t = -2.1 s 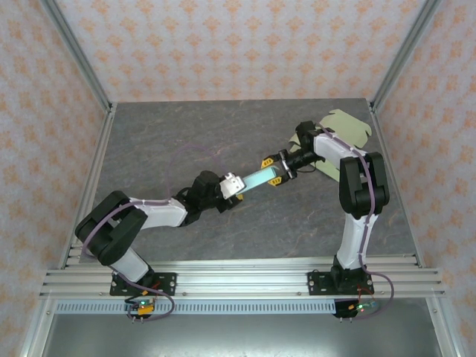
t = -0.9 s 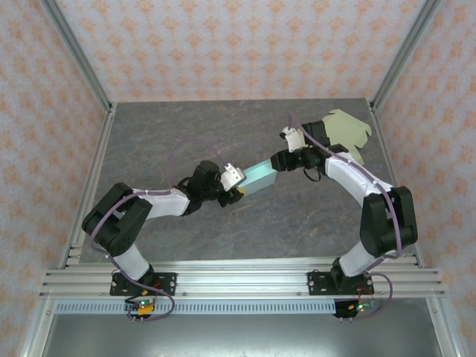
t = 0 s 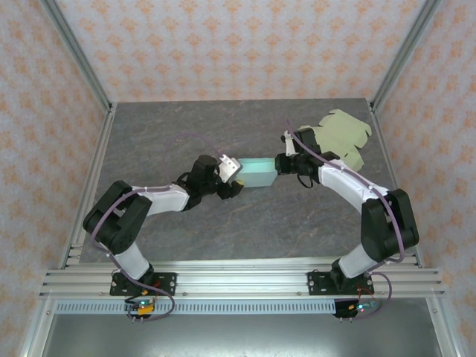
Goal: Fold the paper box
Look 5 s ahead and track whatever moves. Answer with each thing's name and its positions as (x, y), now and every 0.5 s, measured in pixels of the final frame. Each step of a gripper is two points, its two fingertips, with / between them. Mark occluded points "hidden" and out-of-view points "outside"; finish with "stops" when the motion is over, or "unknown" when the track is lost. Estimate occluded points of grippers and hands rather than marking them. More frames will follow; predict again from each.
robot's left gripper: (231, 172)/(241, 183) (217, 164)/(231, 174) (221, 163)/(228, 167) (236, 161)/(239, 162) (243, 155)/(243, 155) (233, 163)/(241, 166) (234, 157)/(239, 159) (234, 150)/(245, 156) (236, 154)/(241, 158) (237, 156)/(238, 156) (245, 156)/(245, 156)

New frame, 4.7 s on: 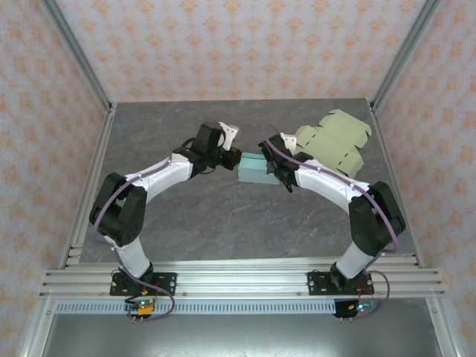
robot's left gripper: (241, 156)/(241, 156) (245, 156)/(245, 156) (242, 159)/(248, 159) (243, 160)/(243, 160) (243, 161)/(243, 161) (242, 162)/(247, 163) (233, 155)/(252, 157) (223, 151)/(241, 150) (223, 159)/(240, 158) (222, 161)/(239, 159) (220, 163)/(238, 160)
robot's right gripper: (281, 163)/(283, 163) (285, 163)/(287, 163) (284, 163)/(286, 163) (284, 163)/(285, 163) (284, 163)/(285, 163) (284, 163)/(286, 163) (278, 162)/(280, 162) (277, 162)/(279, 162) (274, 163)/(279, 163) (282, 154)/(298, 162) (275, 161)/(282, 173)

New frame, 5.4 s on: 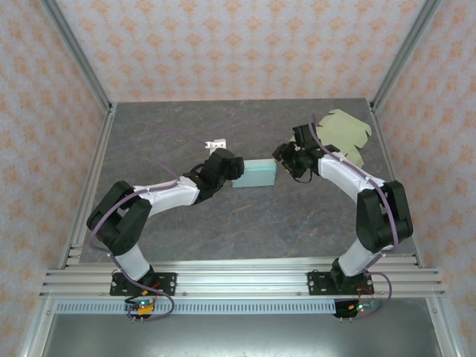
robot's left gripper: (220, 163)/(238, 161) (221, 162)/(239, 163) (222, 161)/(242, 162) (223, 157)/(242, 159) (222, 151)/(241, 152) (224, 161)/(241, 163) (224, 148)/(243, 151) (223, 164)/(241, 167) (223, 164)/(241, 167) (225, 164)/(243, 167) (218, 160)/(238, 164)
robot's right gripper: (276, 157)/(286, 167) (276, 169)/(289, 174) (277, 160)/(291, 164) (282, 166)/(297, 170) (283, 164)/(298, 168) (271, 147)/(286, 149) (258, 165)/(272, 165) (259, 163)/(273, 164) (280, 143)/(296, 153) (268, 154)/(277, 178) (263, 164)/(265, 177)

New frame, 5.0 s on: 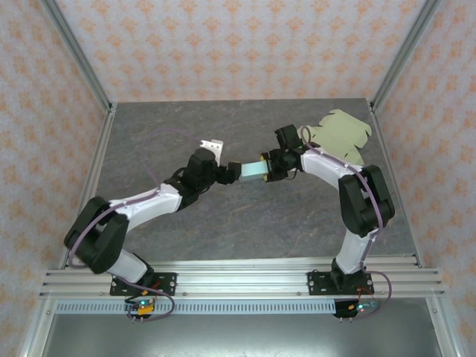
light blue paper box: (259, 170) (251, 166) (244, 162) (227, 158) (175, 146) (168, 144) (161, 139) (154, 134) stops
light green flat box blank: (332, 146) (332, 146) (332, 146) (332, 146) (332, 146) (332, 146) (332, 146) (327, 147) (302, 156) (277, 164) (263, 169)
robot's left gripper: (218, 160)/(237, 164) (163, 153)/(186, 147) (172, 155)/(195, 150) (160, 158)/(182, 150) (150, 173)/(170, 161) (163, 169)/(182, 160) (148, 156)/(164, 145) (140, 152)/(158, 141) (148, 156)/(168, 146) (155, 159)/(174, 150) (198, 160)/(217, 157)
robot's right gripper: (262, 164)/(265, 176) (249, 149)/(246, 166) (277, 144)/(281, 167) (238, 147)/(249, 160) (206, 144)/(214, 153) (246, 121)/(259, 129) (287, 121)/(306, 132) (320, 136)/(340, 147) (295, 127)/(313, 132) (264, 143)/(279, 145) (269, 143)/(284, 150)

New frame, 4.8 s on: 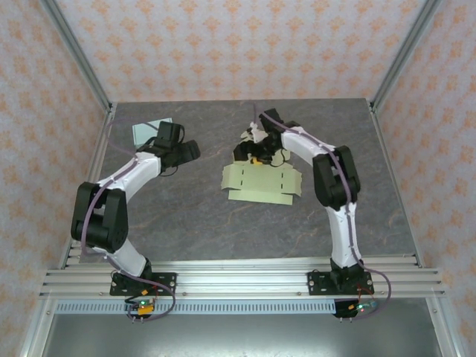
light green flat box blank: (263, 169) (263, 169) (260, 169) (248, 169) (241, 167) (240, 167) (243, 174) (240, 173) (234, 129) (214, 170) (216, 171)
robot's left gripper: (174, 158)/(194, 151) (220, 173)/(239, 173) (216, 180)/(235, 183) (196, 170)/(216, 171) (189, 166)/(209, 163) (201, 170)/(220, 166) (204, 177)/(222, 172) (199, 160)/(217, 153) (163, 136)/(180, 123) (172, 157)/(187, 145) (167, 197)/(183, 186)
robot's right gripper: (236, 160)/(251, 162) (286, 151)/(300, 158) (284, 163)/(298, 171) (271, 175)/(282, 183) (262, 177)/(274, 181) (259, 174)/(270, 177) (252, 188)/(257, 190) (255, 183)/(255, 183) (250, 170)/(251, 168) (273, 179)/(281, 164) (250, 151)/(261, 139)

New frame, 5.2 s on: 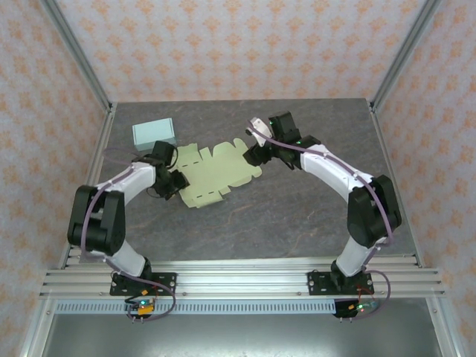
light green flat box blank: (216, 171) (228, 177) (239, 182) (244, 183) (244, 178) (244, 169) (238, 172) (238, 176) (244, 172) (250, 168) (254, 166)
robot's left gripper: (175, 193)/(185, 187) (195, 161)/(195, 161) (220, 164)/(220, 164) (224, 160)/(225, 162) (207, 156)/(214, 161) (203, 155)/(213, 157) (205, 154)/(215, 157) (211, 157)/(213, 158) (206, 151)/(206, 151) (210, 156)/(210, 156) (220, 162)/(220, 162)
robot's right gripper: (246, 154)/(257, 143) (257, 148)/(270, 138) (255, 146)/(268, 135) (258, 157)/(258, 156) (271, 153)/(271, 153) (272, 153)/(272, 153) (265, 157)/(265, 157) (262, 163)/(263, 163) (272, 145)/(285, 144) (288, 114)/(300, 136) (254, 126)/(262, 148)

